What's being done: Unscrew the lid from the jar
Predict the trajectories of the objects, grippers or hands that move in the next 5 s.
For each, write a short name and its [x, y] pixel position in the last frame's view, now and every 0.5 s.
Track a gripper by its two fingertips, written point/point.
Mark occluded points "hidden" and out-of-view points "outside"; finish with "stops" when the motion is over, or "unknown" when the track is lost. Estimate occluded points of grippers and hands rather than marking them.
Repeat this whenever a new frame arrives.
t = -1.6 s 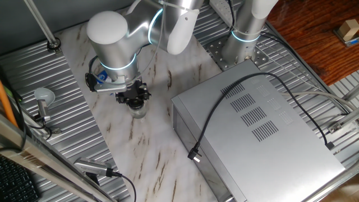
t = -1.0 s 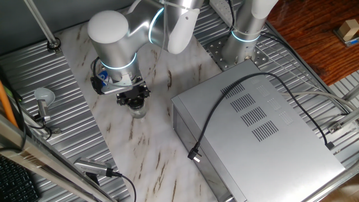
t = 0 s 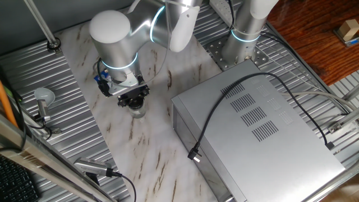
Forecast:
black robot gripper: [130, 108]/[142, 99] [127, 108]/[145, 99] [125, 107]/[147, 99] [124, 104]/[148, 102] [126, 101]/[147, 105] [128, 100]/[145, 107] [129, 100]/[145, 106] [130, 101]/[144, 106] [130, 102]/[143, 105] [129, 103]/[144, 103] [129, 104]/[144, 102]

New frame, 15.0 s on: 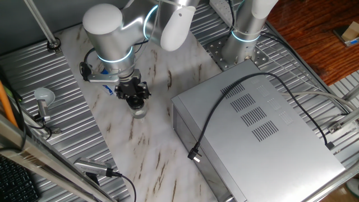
black robot gripper: [128, 103]/[144, 102] [128, 103]/[144, 100] [128, 103]/[144, 100] [128, 103]/[144, 100] [128, 103]/[144, 100] [128, 103]/[144, 100] [126, 102]/[146, 101] [125, 100]/[148, 101] [126, 98]/[146, 104] [129, 96]/[144, 106] [131, 95]/[142, 108]

